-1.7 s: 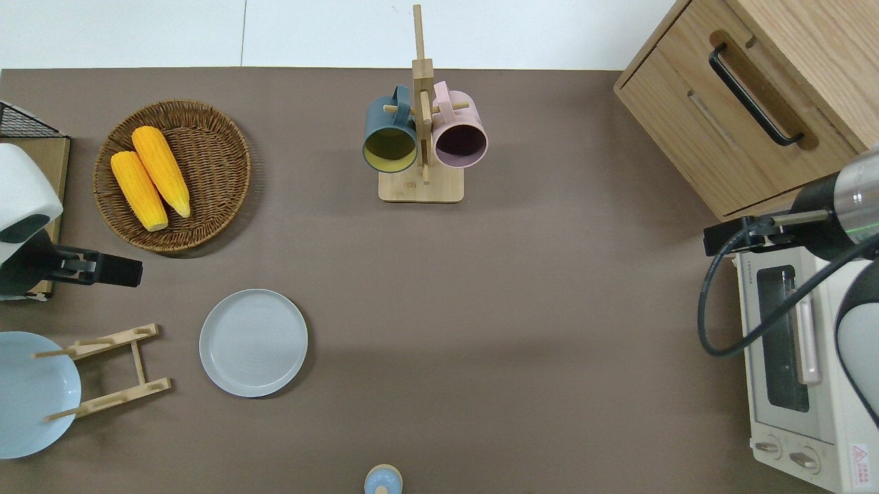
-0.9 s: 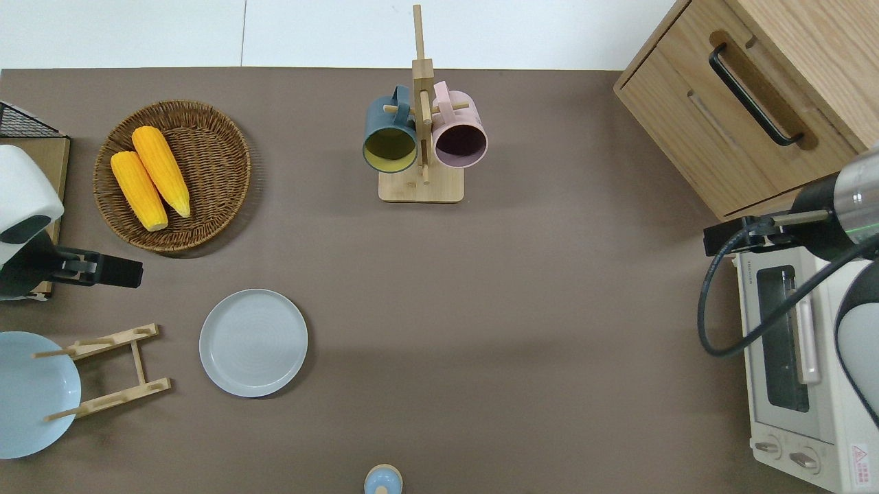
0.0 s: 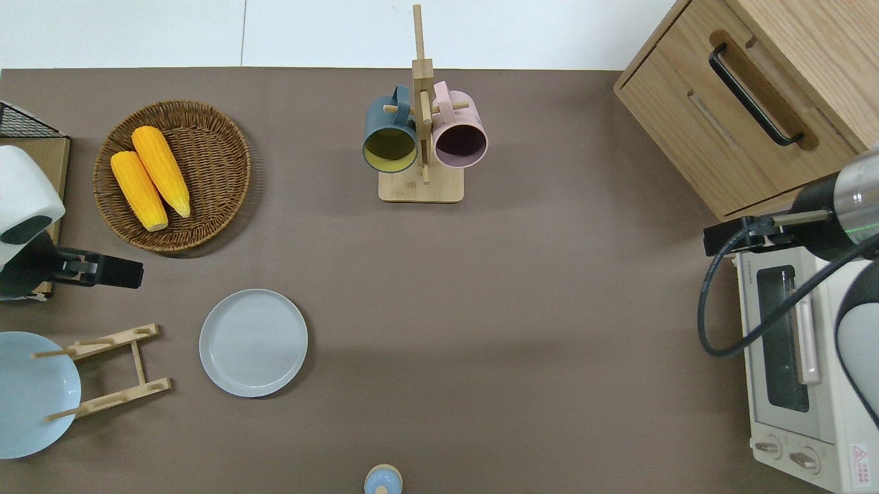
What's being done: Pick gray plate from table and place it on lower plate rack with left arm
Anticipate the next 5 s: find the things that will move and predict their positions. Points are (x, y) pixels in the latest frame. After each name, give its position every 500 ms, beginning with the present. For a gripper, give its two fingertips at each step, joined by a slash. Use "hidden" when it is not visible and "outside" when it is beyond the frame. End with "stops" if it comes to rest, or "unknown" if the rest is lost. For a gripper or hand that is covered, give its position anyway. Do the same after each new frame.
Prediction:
robot's left gripper: (137, 278)/(61, 269) (142, 285)/(66, 276) (153, 303)/(80, 295) (182, 317)/(115, 311) (210, 327)/(150, 324) (223, 334)/(168, 332) (227, 340)/(174, 340) (233, 340)/(183, 340) (234, 340)/(187, 340) (228, 339)/(197, 339) (214, 338)/(211, 338)

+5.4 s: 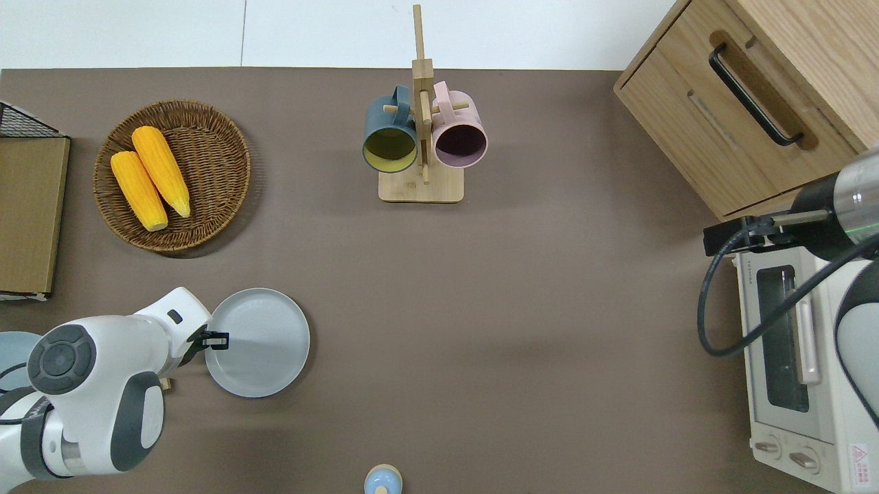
gray plate: (258, 343) (256, 343) (244, 345) (212, 356) (153, 359) (123, 365) (102, 369) hidden hidden hidden hidden
robot's left gripper: (213, 338)/(212, 338) (211, 339)/(210, 339) (191, 342)/(191, 342) (160, 353)/(159, 353) (78, 353)/(77, 353) (44, 367)/(42, 368) (17, 384)/(15, 384) (6, 384)/(5, 385) (10, 388)/(8, 388) (9, 390)/(7, 390) (28, 388)/(26, 388)

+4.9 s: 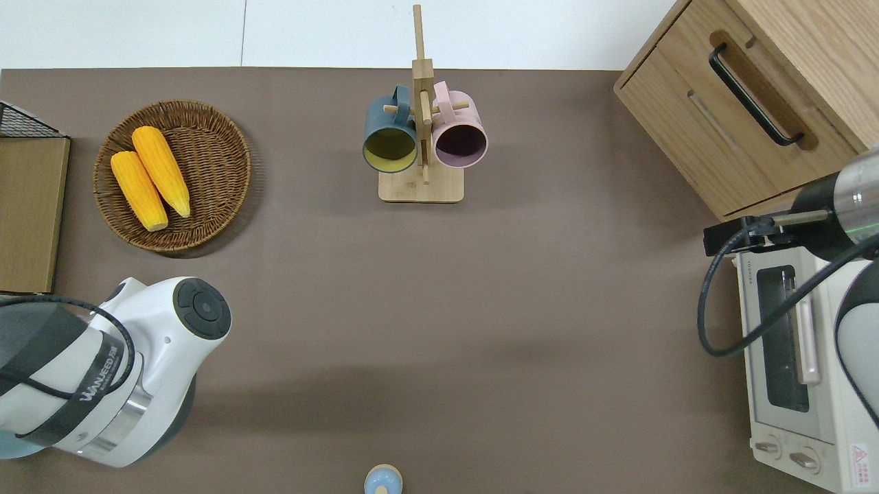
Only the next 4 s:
robot's left gripper: (25, 388)/(23, 389) (40, 384)/(38, 384) (48, 383)/(46, 383) (88, 372)/(16, 388) (105, 354)/(29, 374) (144, 295)/(64, 322) (165, 265)/(81, 291) (185, 271)/(101, 283) (157, 278)/(76, 286)

